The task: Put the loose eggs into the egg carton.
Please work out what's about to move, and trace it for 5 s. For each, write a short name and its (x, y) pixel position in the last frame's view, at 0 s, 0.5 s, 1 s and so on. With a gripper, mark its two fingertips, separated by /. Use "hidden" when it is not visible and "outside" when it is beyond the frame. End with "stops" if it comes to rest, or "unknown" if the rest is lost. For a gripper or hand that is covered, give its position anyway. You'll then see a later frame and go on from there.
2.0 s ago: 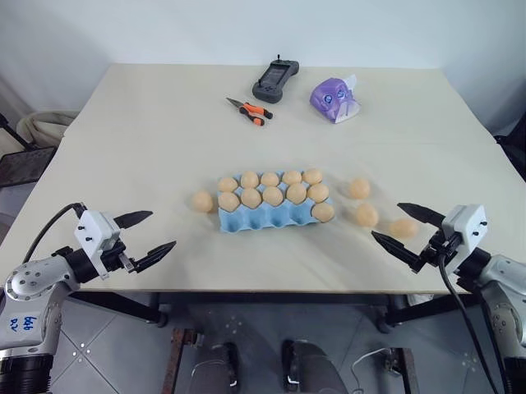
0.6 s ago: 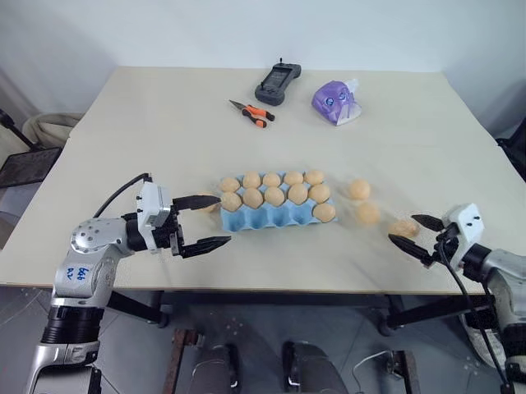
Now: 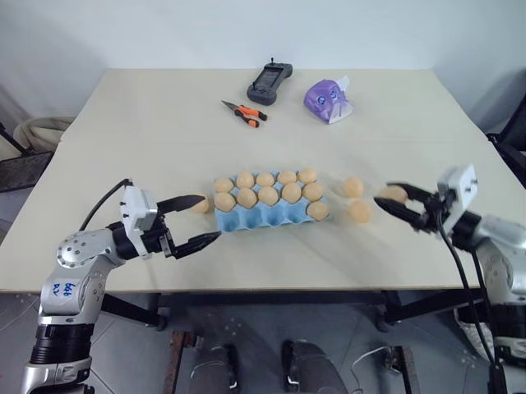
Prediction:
brown egg: (392, 195) (311, 206) (296, 211) (296, 212) (295, 212) (298, 212) (294, 212) hidden (302, 213) stops
brown egg: (359, 212) (360, 210) (360, 210) (360, 211) (360, 211) (362, 213) (322, 197) (276, 198) (276, 212) stops
left gripper: (205, 198)/(222, 232) (181, 201)/(202, 232) (187, 203)/(206, 234) (199, 207)/(215, 239) (206, 210)/(221, 243) (210, 212)/(226, 246) (196, 211)/(215, 243) (181, 215)/(203, 243) (194, 208)/(215, 238) (203, 202)/(223, 232) (203, 199)/(224, 229)
right gripper: (386, 184)/(373, 198) (305, 190)/(293, 210) (328, 202)/(308, 227) (388, 227)/(360, 247) (401, 226)/(373, 243) (367, 209)/(351, 220) (310, 184)/(301, 197) (266, 184)/(256, 201) (310, 185)/(290, 212) (364, 194)/(338, 215) (365, 187)/(340, 201)

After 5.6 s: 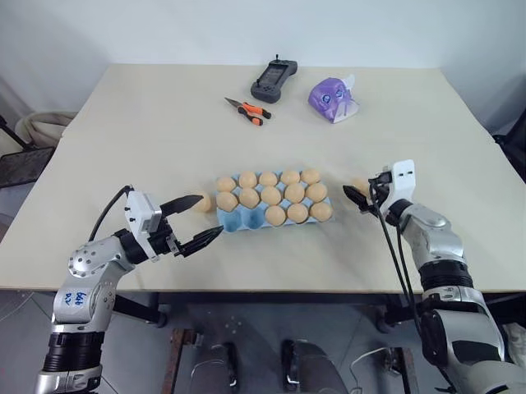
brown egg: (359, 188) (318, 196) (272, 205) (248, 218) (249, 218) (250, 218) (254, 218) (254, 218) (255, 218) (260, 218) (260, 218)
brown egg: (202, 202) (198, 203) (195, 203) (194, 203) (195, 203) (197, 203) (202, 202) (198, 201) (202, 203) (223, 208) (236, 217)
left gripper: (204, 196)/(224, 226) (187, 201)/(211, 229) (166, 207)/(193, 232) (152, 212)/(181, 235) (146, 219)/(177, 239) (147, 219)/(178, 236) (179, 192)/(206, 205) (187, 192)/(210, 203) (200, 192)/(216, 204) (223, 195)/(236, 215) (219, 197)/(236, 227)
right gripper: (367, 180)/(343, 185) (324, 186)/(304, 199) (273, 191)/(258, 210) (259, 194)/(243, 225) (329, 203)/(310, 232) (384, 212)/(362, 240) (381, 220)/(359, 248) (375, 221)/(353, 249) (365, 217)/(345, 249) (353, 207)/(335, 243) (352, 205)/(332, 240)

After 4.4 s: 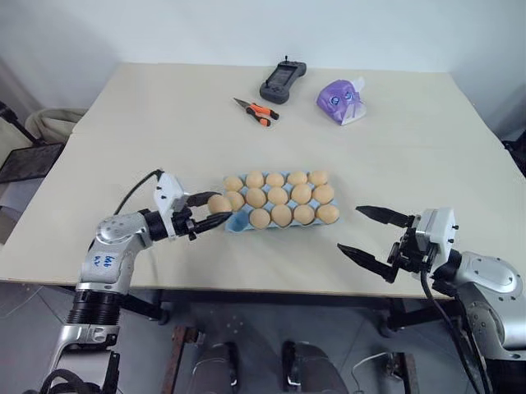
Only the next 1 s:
brown egg: (219, 206) (237, 217) (233, 218)
left gripper: (221, 195)/(233, 213) (232, 195)/(248, 223) (170, 209)/(187, 240)
right gripper: (355, 208)/(337, 244) (347, 206)/(328, 241) (371, 199)/(350, 234)

